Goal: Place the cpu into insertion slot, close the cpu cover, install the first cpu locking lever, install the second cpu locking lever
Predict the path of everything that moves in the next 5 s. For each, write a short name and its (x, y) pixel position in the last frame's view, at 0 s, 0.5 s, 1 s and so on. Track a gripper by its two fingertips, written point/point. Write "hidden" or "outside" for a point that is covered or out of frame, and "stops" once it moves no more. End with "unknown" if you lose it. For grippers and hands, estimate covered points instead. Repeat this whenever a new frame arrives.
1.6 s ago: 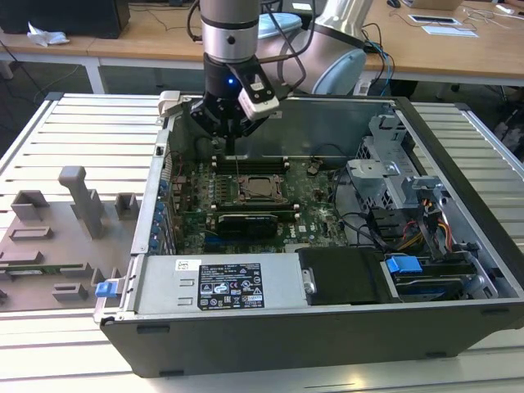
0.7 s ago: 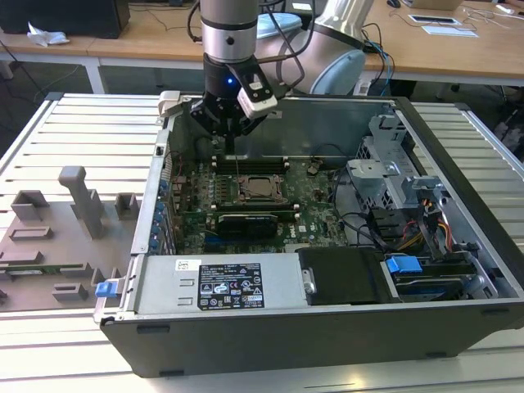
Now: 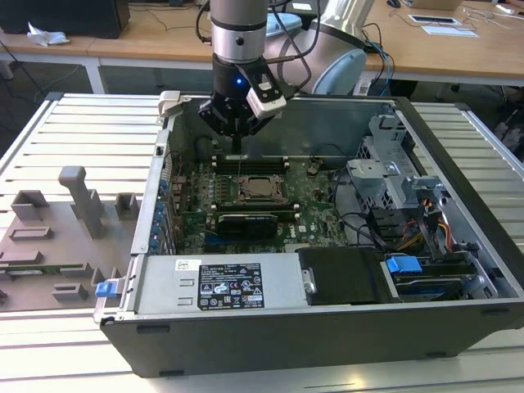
first metal cpu locking lever: (240, 164) (250, 167) (255, 169) stops
gripper: (238, 152)/(237, 152) (242, 153)/(241, 153) (242, 157)/(242, 157) (242, 162)/(241, 162) (242, 166)/(241, 166) (242, 169)/(241, 169) (241, 171)/(241, 171) (244, 171)/(244, 171) (248, 171)/(248, 171) (257, 171)/(256, 171) (260, 172)/(259, 172)

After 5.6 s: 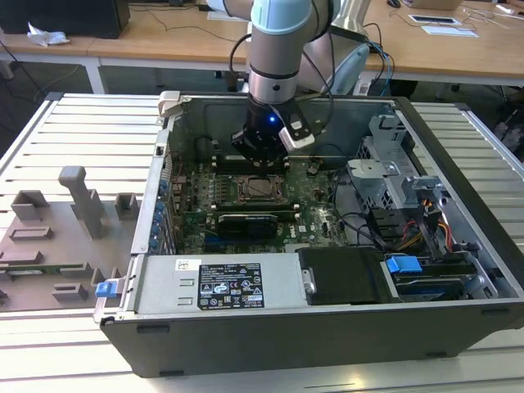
gripper: (262, 175)/(262, 175) (265, 175)/(264, 175) (266, 174)/(266, 174) (266, 179)/(266, 179) (267, 185)/(266, 185) (267, 188)/(267, 188) (267, 183)/(267, 183) (268, 178)/(268, 178) (269, 173)/(268, 173) (270, 165)/(270, 165) (271, 158)/(270, 158)

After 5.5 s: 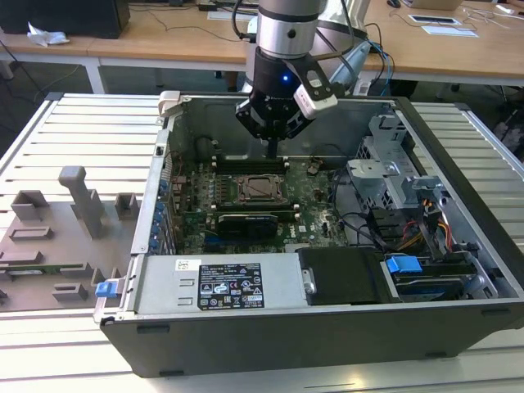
gripper: (271, 157)/(271, 157) (271, 157)/(271, 157) (271, 157)/(271, 157) (271, 160)/(271, 160) (273, 171)/(272, 171) (273, 177)/(272, 177) (270, 174)/(269, 174) (269, 175)/(268, 175) (268, 182)/(268, 182) (267, 189)/(267, 189) (267, 193)/(267, 193)

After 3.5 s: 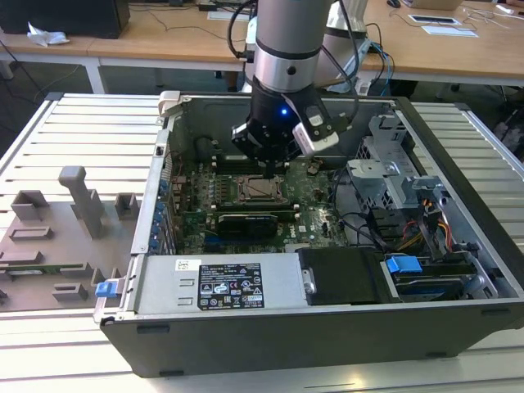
gripper: (269, 175)/(268, 175) (268, 182)/(268, 182) (267, 189)/(267, 189) (267, 193)/(267, 193) (266, 197)/(266, 197) (266, 201)/(266, 201) (262, 200)/(262, 200) (259, 203)/(258, 203) (254, 203)/(254, 203) (251, 204)/(250, 204) (249, 205)/(249, 205)

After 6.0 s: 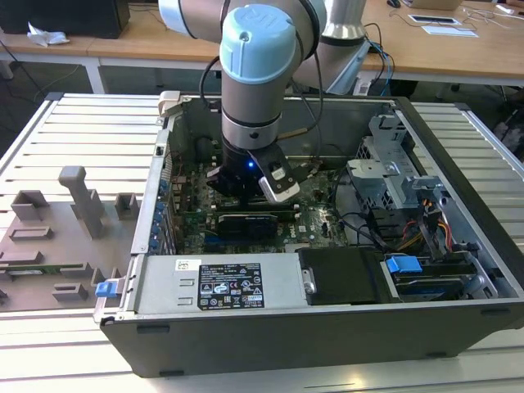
gripper: (244, 206)/(244, 206) (240, 205)/(239, 205) (238, 203)/(238, 203) (237, 202)/(236, 202) (236, 201)/(235, 201) (235, 202)/(235, 202) (235, 198)/(235, 198) (243, 194)/(243, 194) (254, 191)/(253, 192) (261, 191)/(261, 191) (266, 190)/(266, 190)

